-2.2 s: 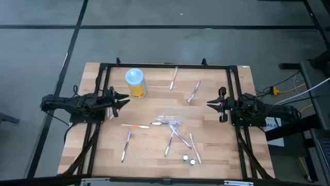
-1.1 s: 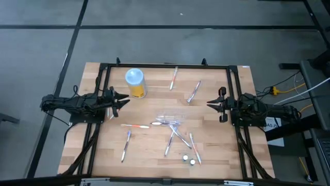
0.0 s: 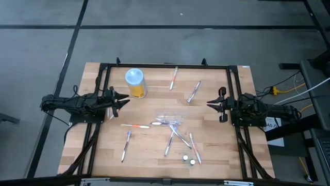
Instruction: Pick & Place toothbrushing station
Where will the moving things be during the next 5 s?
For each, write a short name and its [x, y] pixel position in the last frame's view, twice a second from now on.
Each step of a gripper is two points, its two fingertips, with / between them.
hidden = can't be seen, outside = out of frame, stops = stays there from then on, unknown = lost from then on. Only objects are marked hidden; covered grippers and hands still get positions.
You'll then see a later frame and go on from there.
robot's left gripper: [129, 96]/[130, 100] [129, 96]/[130, 100] [129, 96]/[130, 100] [123, 83]/[124, 85] [111, 72]/[111, 72] [116, 78]/[115, 79] [102, 77]/[97, 79] [130, 85]/[128, 88] [154, 121]/[155, 125] [147, 150]/[149, 156] [136, 170]/[138, 176]
robot's right gripper: [207, 105]/[207, 103] [207, 103]/[207, 101] [214, 97]/[213, 97] [228, 84]/[226, 83] [227, 76]/[226, 76] [234, 80]/[232, 80] [233, 84]/[231, 83] [213, 121]/[213, 120] [228, 153]/[226, 151] [212, 175]/[208, 170] [199, 176]/[195, 167]

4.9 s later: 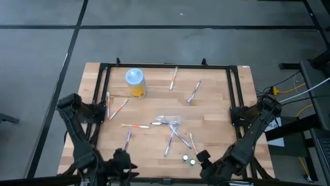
robot's left gripper: [138, 168]/[139, 174] [137, 172]/[139, 177] [138, 170]/[140, 176] [138, 170]/[140, 176] [138, 170]/[140, 176] [138, 171]/[140, 176] [138, 170]/[140, 176] [140, 163]/[141, 169] [136, 161]/[137, 168] [139, 163]/[140, 169] [140, 163]/[141, 169]
robot's right gripper: [204, 180]/[200, 172] [196, 167]/[194, 158] [194, 166]/[193, 157] [193, 168]/[191, 159] [192, 165]/[191, 158] [192, 164]/[191, 160] [194, 161]/[194, 157] [182, 138]/[183, 134] [170, 110]/[170, 107] [171, 117]/[170, 114] [168, 114]/[167, 110]

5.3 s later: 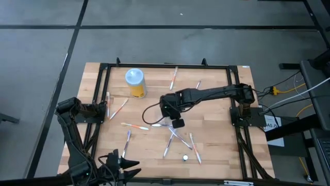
robot's right gripper: [170, 117]/[169, 114] [168, 119]/[167, 116] [168, 118]/[167, 115] [169, 118]/[168, 115] [169, 118]/[168, 115] [168, 120]/[167, 116] [168, 120]/[167, 115] [167, 120]/[166, 115] [165, 120]/[164, 115] [160, 116]/[159, 111] [191, 143]/[189, 138]

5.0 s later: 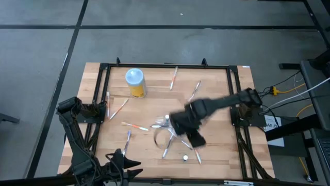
robot's left gripper: [141, 163]/[143, 169] [139, 165]/[141, 171] [136, 169]/[137, 176] [137, 173]/[138, 179] [138, 175]/[139, 182] stops
robot's right gripper: [191, 143]/[189, 138] [186, 166]/[185, 159] [185, 167]/[183, 161] [187, 162]/[186, 152] [187, 162]/[186, 153] [186, 161]/[185, 152] [186, 161]/[185, 153] [186, 161]/[186, 155] [186, 162]/[185, 156] [185, 161]/[185, 155] [183, 160]/[183, 156]

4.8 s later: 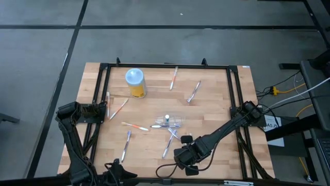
robot's left gripper: [138, 176]/[139, 182] [140, 173]/[141, 179] [144, 170]/[146, 177] [149, 166]/[151, 172] [152, 162]/[154, 168] stops
robot's right gripper: [185, 159]/[184, 156] [174, 146]/[174, 142] [175, 115]/[174, 112] [178, 115]/[176, 112] [176, 110]/[174, 107] [176, 113]/[175, 110] [176, 114]/[174, 111] [174, 115]/[173, 112] [173, 116]/[172, 113] stops

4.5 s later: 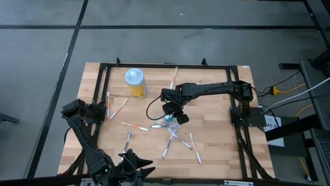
robot's left gripper: [153, 162]/[156, 167] [153, 162]/[156, 167] [153, 162]/[156, 167] [153, 162]/[156, 167] [154, 162]/[156, 167] [154, 161]/[156, 166] [154, 161]/[156, 166] [154, 160]/[156, 166] [154, 160]/[156, 166] [154, 160]/[156, 165] [148, 138]/[150, 144]
robot's right gripper: [173, 117]/[171, 114] [172, 117]/[171, 114] [172, 116]/[171, 113] [173, 116]/[172, 114] [174, 118]/[172, 113] [173, 117]/[171, 112] [173, 114]/[171, 109] [173, 114]/[171, 110] [173, 113]/[171, 109] [172, 112]/[170, 107] [183, 103]/[183, 98]

